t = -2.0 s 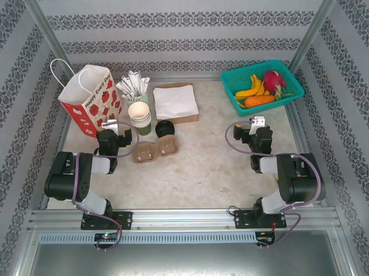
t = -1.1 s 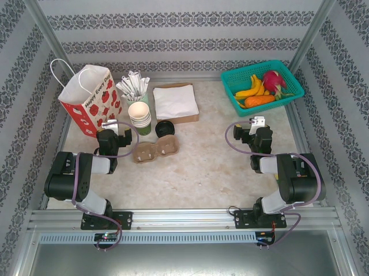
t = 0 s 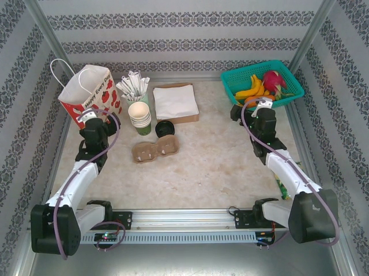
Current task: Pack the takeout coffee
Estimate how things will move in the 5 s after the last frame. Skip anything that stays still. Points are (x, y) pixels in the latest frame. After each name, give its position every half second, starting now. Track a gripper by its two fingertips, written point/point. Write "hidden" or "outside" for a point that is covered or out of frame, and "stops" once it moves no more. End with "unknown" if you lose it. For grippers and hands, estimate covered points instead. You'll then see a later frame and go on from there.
green paper cup: (140, 115) (140, 115) (140, 115) (140, 115) (140, 115) (140, 114) (140, 113) (139, 109) (137, 101) (135, 94) (157, 106)
robot's left gripper: (91, 125)/(111, 115) (107, 119)/(124, 107) (121, 113)/(132, 109) (125, 111)/(130, 110) (127, 114)/(130, 113) (130, 113)/(130, 113) (130, 112)/(130, 112) (129, 108)/(129, 108) (127, 102)/(127, 101) (120, 93)/(120, 93) (143, 106)/(143, 106)
robot's right gripper: (237, 106)/(256, 111) (205, 106)/(223, 111) (193, 109)/(210, 114) (189, 110)/(207, 114) (189, 110)/(207, 114) (190, 110)/(208, 114) (186, 111)/(204, 112) (184, 111)/(202, 110) (179, 112)/(196, 108) (180, 105)/(197, 103) (194, 111)/(209, 113)

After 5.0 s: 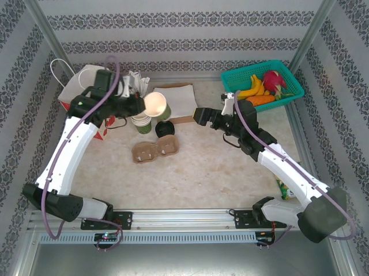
green paper cup: (157, 106) (180, 129) (187, 140) (183, 142) (175, 148) (179, 150) stops
brown cardboard cup carrier: (156, 149) (156, 149) (155, 150) (150, 150) (142, 150) stops
robot's left gripper: (144, 106)/(144, 106) (178, 130)/(178, 130) (178, 136)/(178, 136) (174, 137)/(174, 137) (166, 142)/(166, 143) (169, 145)/(172, 145) (169, 145)/(176, 146) (153, 139)/(172, 141) (124, 133)/(144, 123) (121, 133)/(141, 122) (121, 133)/(141, 123)
robot's right gripper: (194, 111)/(209, 114) (205, 124)/(219, 130) (204, 128)/(218, 134) (199, 129)/(214, 135) (195, 127)/(211, 133) (192, 127)/(209, 132) (185, 126)/(201, 130) (177, 124)/(189, 126) (169, 127)/(179, 126) stops

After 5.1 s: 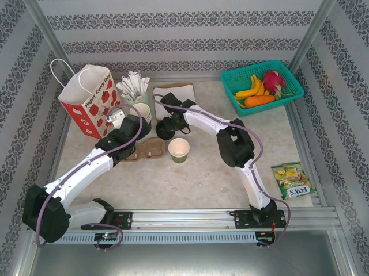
black cup lid: (165, 129) (167, 126) (170, 123) (171, 121) (171, 118) (172, 116) (174, 113) (179, 99) (182, 84) (185, 75) (186, 75)
robot's left gripper: (122, 133)/(141, 123) (125, 134)/(144, 124) (130, 134)/(149, 125) (149, 124)/(164, 120) (163, 115)/(169, 114) (167, 115)/(169, 115) (168, 114)/(169, 114) (170, 95)/(171, 96) (177, 77)/(178, 78) (177, 74)/(178, 75) (179, 75)/(180, 76)
robot's right gripper: (171, 128)/(176, 127) (175, 123)/(178, 122) (178, 123)/(180, 123) (181, 116)/(182, 116) (182, 114)/(184, 114) (183, 115)/(185, 115) (181, 113)/(189, 113) (198, 91)/(208, 105) (201, 78)/(199, 97) (193, 70)/(187, 87) (194, 67)/(189, 77)

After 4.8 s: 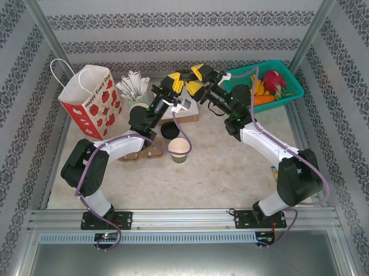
black cup lid: (186, 75) (186, 75) (187, 76) (189, 75) (205, 74) (210, 76) (207, 77) (201, 76) (194, 75) (192, 76) (190, 78)
robot's left gripper: (179, 75)/(180, 76) (180, 75)/(181, 76) (181, 77)/(182, 78) (179, 75)/(186, 81) (160, 68)/(182, 80) (156, 81)/(178, 85) (171, 74)/(181, 70) (182, 81)/(186, 78) (183, 84)/(186, 81) stops
robot's right gripper: (193, 68)/(187, 80) (195, 68)/(191, 75) (194, 71)/(192, 74) (197, 69)/(195, 72) (212, 69)/(211, 71) (213, 74)/(214, 75) (208, 78)/(209, 78) (196, 81)/(197, 80) (191, 82)/(192, 80) (189, 85)/(190, 83) (187, 86)/(188, 84)

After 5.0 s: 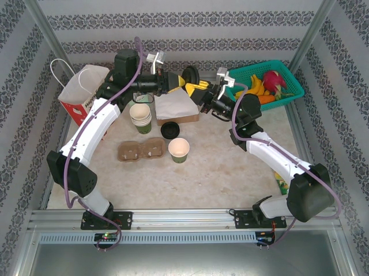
black cup lid: (190, 78) (187, 83) (184, 88) (181, 93) (179, 112) (177, 132) (176, 141) (176, 145) (177, 146) stops
robot's left gripper: (184, 84)/(185, 83) (183, 86)/(184, 86) (179, 87)/(179, 87) (173, 95)/(173, 95) (170, 112)/(170, 112) (169, 133)/(169, 133) (168, 140)/(168, 140) (168, 144)/(168, 144) (170, 146)/(170, 146) stops
robot's right gripper: (187, 86)/(188, 84) (185, 87)/(187, 86) (188, 88)/(194, 85) (201, 92)/(216, 95) (205, 114)/(221, 122) (193, 126)/(206, 136) (185, 134)/(196, 142) (179, 139)/(191, 147) (178, 140)/(190, 148) (177, 142)/(190, 150) (176, 143)/(189, 150)

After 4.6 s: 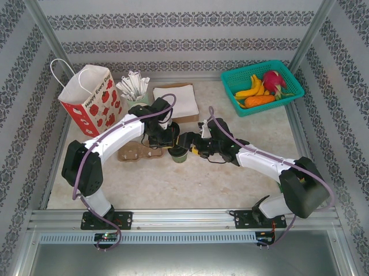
black cup lid: (178, 148) (180, 147) (181, 146) (183, 145) (183, 145) (184, 145) (184, 145) (184, 144) (181, 144) (179, 143) (178, 144)
robot's right gripper: (177, 143)/(189, 150) (176, 143)/(189, 150) (185, 141)/(199, 147) (191, 145)/(199, 148) (192, 146)/(197, 148) (194, 146)/(196, 147) (195, 147)/(197, 148) (194, 147)/(196, 148) (190, 145)/(194, 146) (192, 139)/(196, 141) (187, 140)/(191, 142)

